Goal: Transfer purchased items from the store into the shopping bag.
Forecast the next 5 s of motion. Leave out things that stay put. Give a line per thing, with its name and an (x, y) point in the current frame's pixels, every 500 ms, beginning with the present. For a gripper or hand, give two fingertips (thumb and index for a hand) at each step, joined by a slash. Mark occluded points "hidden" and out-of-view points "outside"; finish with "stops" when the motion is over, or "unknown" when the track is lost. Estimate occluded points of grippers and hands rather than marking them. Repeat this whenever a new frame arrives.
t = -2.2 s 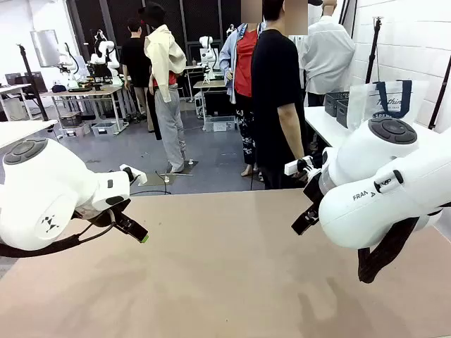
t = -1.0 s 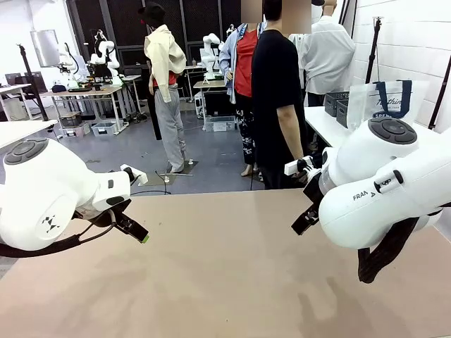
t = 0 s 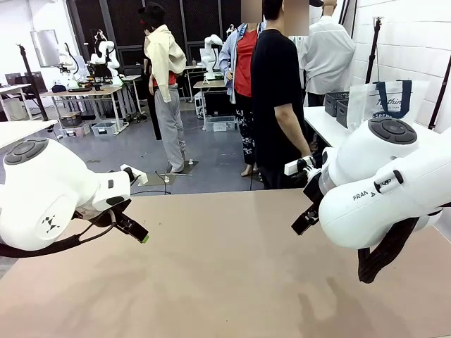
translucent shopping bag with navy handles: (386, 111) (387, 110) (386, 110) (373, 112) (346, 117) (316, 131) (281, 157) (246, 183) (228, 203) (226, 210) (225, 211)
hand on the left: (315, 163)/(313, 172) (343, 123)/(336, 131) (354, 115)/(349, 126) (338, 116)/(336, 128) (307, 121)/(307, 133) (281, 132)/(281, 145) (257, 148)/(256, 162) (233, 164)/(230, 180) (214, 176)/(210, 193) (205, 174)/(200, 190) (209, 167)/(206, 180)
hand on the right: outside outside outside outside outside outside outside (254, 166)/(261, 193) (246, 177)/(256, 205) (246, 174)/(258, 200) (278, 164)/(285, 180)

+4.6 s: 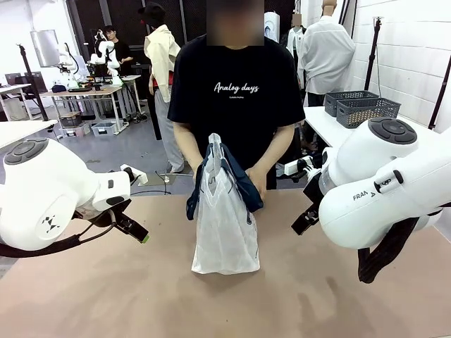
gray plastic basket: (367, 113) (367, 113) (367, 113) (367, 113) (367, 113) (367, 113) (367, 113) (367, 113) (367, 111) (363, 107) (355, 108)
hand on the left: (203, 173)/(199, 189) (210, 165)/(208, 177) (211, 169)/(209, 181) (212, 172)/(209, 184) (230, 164)/(227, 176) (273, 140)/(271, 151) (317, 115)/(314, 127) (340, 105)/(337, 118) (346, 103)/(344, 119) (342, 99)/(342, 115) (346, 100)/(339, 111)
hand on the right: (247, 173)/(259, 199) (285, 161)/(291, 175) (284, 163)/(289, 175) (282, 166)/(286, 175) (281, 167)/(285, 175) outside outside outside outside (328, 82)/(339, 84) (331, 91)/(337, 92)
robot's left gripper: (145, 241)/(123, 227) (145, 241)/(123, 227) (145, 241)/(123, 227) (145, 241)/(123, 227) (147, 238)/(125, 225) (151, 189)/(126, 184) (161, 165)/(136, 164) (171, 159)/(142, 163) (200, 157)/(169, 167) (203, 158)/(171, 169) (212, 163)/(179, 174)
robot's right gripper: (320, 216)/(296, 233) (320, 216)/(296, 233) (320, 216)/(296, 233) (320, 216)/(296, 233) (318, 210)/(295, 226) (302, 160)/(277, 173) (272, 133)/(247, 144) (263, 139)/(235, 148) (254, 149)/(224, 154) (253, 150)/(223, 155) (250, 154)/(219, 156)

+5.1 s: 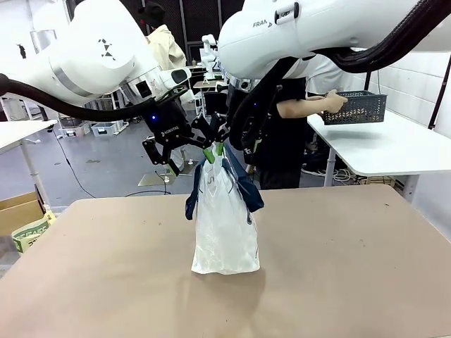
translucent shopping bag with navy handles: (225, 211) (225, 211) (225, 211) (225, 211) (223, 210) (220, 207) stops
gray plastic basket: (353, 108) (359, 118) (348, 138) (329, 163) (336, 184) (356, 201) (369, 220) (367, 223) stops
brown spiral notebook: hidden hidden (345, 142) (328, 168) (328, 184) (345, 199) (356, 216) (354, 220) (354, 221) (361, 187) hidden
red-capped marker: hidden hidden hidden hidden (329, 204) (351, 223) (364, 242) (364, 247) stops
small yellow eraser: hidden hidden hidden (311, 186) (311, 209) (329, 229) (340, 254) (339, 258) stops
hand on the left: (347, 100)/(338, 111) (328, 105)/(325, 123) (306, 118)/(309, 139) (286, 132)/(285, 156) (296, 144)/(292, 169) (307, 157)/(304, 182) (314, 170)/(310, 197) (309, 165)/(301, 193) (285, 151)/(280, 168) (288, 143)/(292, 151) (296, 127)/(303, 135)
hand on the right: (331, 92)/(337, 94) (317, 102)/(327, 105) (303, 113)/(312, 118) (297, 129)/(308, 142) (309, 144)/(321, 156) (321, 155)/(334, 169) (328, 167)/(343, 182) (329, 152)/(338, 169) (348, 185)/(359, 194) (358, 170)/(370, 170) (310, 111)/(315, 120)
robot's left gripper: (212, 163)/(180, 175) (210, 163)/(178, 174) (207, 170)/(175, 182) (207, 177)/(178, 189) (203, 184)/(187, 190) (181, 187)/(181, 188) (165, 190)/(164, 190) (157, 192)/(157, 192) stops
robot's right gripper: (250, 152)/(219, 155) (249, 146)/(217, 148) (243, 153)/(211, 156) (238, 168)/(210, 171) (230, 172)/(218, 174) (236, 172)/(236, 172) (252, 168)/(252, 168) (263, 172)/(263, 172) (271, 171)/(271, 171) stops

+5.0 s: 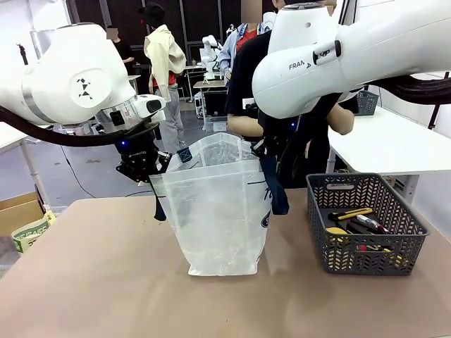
brown spiral notebook: hidden hidden (271, 132) (271, 132) (270, 132) (249, 119) (218, 120) (218, 146) (204, 171) (214, 241) (212, 241)
black stapler: (360, 230) (360, 230) (360, 230) (363, 226) (367, 222) (358, 189) hidden hidden hidden (255, 107) (211, 139)
black pen with red tip: (372, 224) (372, 224) (372, 224) (374, 223) (376, 223) (365, 201) hidden hidden hidden (247, 111) (206, 146)
hand on the left: (296, 127)/(303, 135) (265, 135)/(268, 144) (259, 132)/(263, 143) (257, 131)/(261, 142) (256, 130)/(260, 140) (236, 113)/(236, 127) (205, 111)/(194, 125) (199, 142)/(187, 159) (182, 154)/(170, 168) (200, 136)/(191, 147) (212, 94)/(205, 98)
hand on the right: (310, 111)/(315, 120) (288, 130)/(283, 139) (350, 228)/(383, 232) (354, 222)/(384, 229) (358, 217)/(385, 226) (358, 186)/(372, 200) (328, 143)/(328, 157) (292, 120)/(289, 132) (278, 112)/(273, 125) (246, 116)/(252, 120) (220, 125)/(228, 149)

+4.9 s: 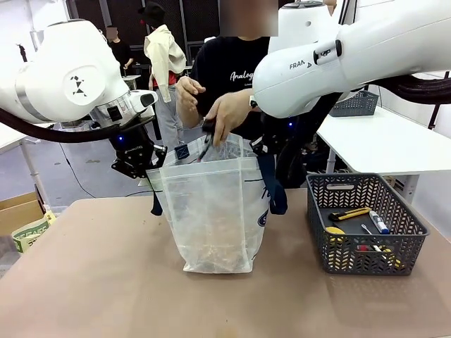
black stapler: (210, 130) (216, 177) (223, 224) (224, 234) stops
yellow and black utility knife: (350, 214) (350, 214) (350, 214) (350, 214) (368, 219) (381, 233) (379, 239) (378, 222) (343, 173) (290, 127) (238, 113)
yellow tape measure: (335, 234) (335, 234) (335, 234) (335, 234) hidden hidden (341, 215) (340, 193) (286, 142) (233, 120) (210, 178)
black scissors: hidden hidden hidden hidden hidden hidden (351, 230) (350, 213) (297, 156) (239, 132) (217, 188)
red-capped marker: (364, 249) (364, 249) (364, 249) (364, 249) (364, 249) (369, 239) (365, 249) (365, 261) stops
hand on the left: (204, 89)/(197, 94) (243, 111)/(241, 117) (281, 133)/(286, 141) (317, 199)/(327, 204) (330, 230)/(341, 240) (328, 229)/(337, 242) (330, 225)/(339, 232) (339, 197)/(333, 208) (288, 142)/(285, 154) (233, 119)/(230, 130) (211, 150)/(202, 161)
hand on the right: (208, 118)/(216, 144) (268, 149)/(278, 168) (329, 180)/(341, 192) (347, 207)/(357, 213) (365, 225)/(378, 227) (368, 231)/(388, 240) (366, 234)/(383, 246) (366, 216)/(380, 220) (337, 169)/(341, 176) (287, 127)/(289, 136) (237, 111)/(241, 123)

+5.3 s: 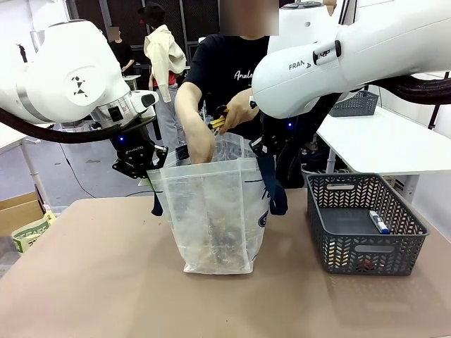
yellow and black utility knife: (220, 121) (210, 152) (220, 263) stops
white marker with blue cap: (378, 222) (378, 222) (378, 222) (369, 220) (359, 218) hidden hidden hidden hidden hidden (252, 97)
red-capped marker: (366, 263) (366, 263) (366, 263) (366, 263) (366, 263) (366, 263) (366, 263) (358, 253) (317, 201) (277, 150) (245, 108)
small yellow eraser: (337, 256) (337, 256) (337, 256) (337, 256) (337, 256) (337, 255) (338, 255) (330, 245) (290, 195) (250, 145) (218, 106)
hand on the left: (211, 168)/(202, 179) (199, 100)/(202, 120) (223, 106)/(229, 117) (264, 154)/(272, 164) (306, 201)/(314, 211) (324, 224)/(333, 235) (327, 229)/(336, 242) (322, 224)/(330, 239) (283, 181)/(288, 196) (245, 138)/(246, 152) (214, 104)/(212, 118)
hand on the right: (225, 111)/(221, 132) (213, 116)/(217, 138) (225, 101)/(233, 109) (277, 147)/(289, 156) (329, 193)/(344, 202) (353, 220)/(368, 230) (359, 233)/(371, 246) (355, 234)/(364, 248) (316, 190)/(321, 202) (277, 145)/(279, 155) (246, 110)/(245, 118)

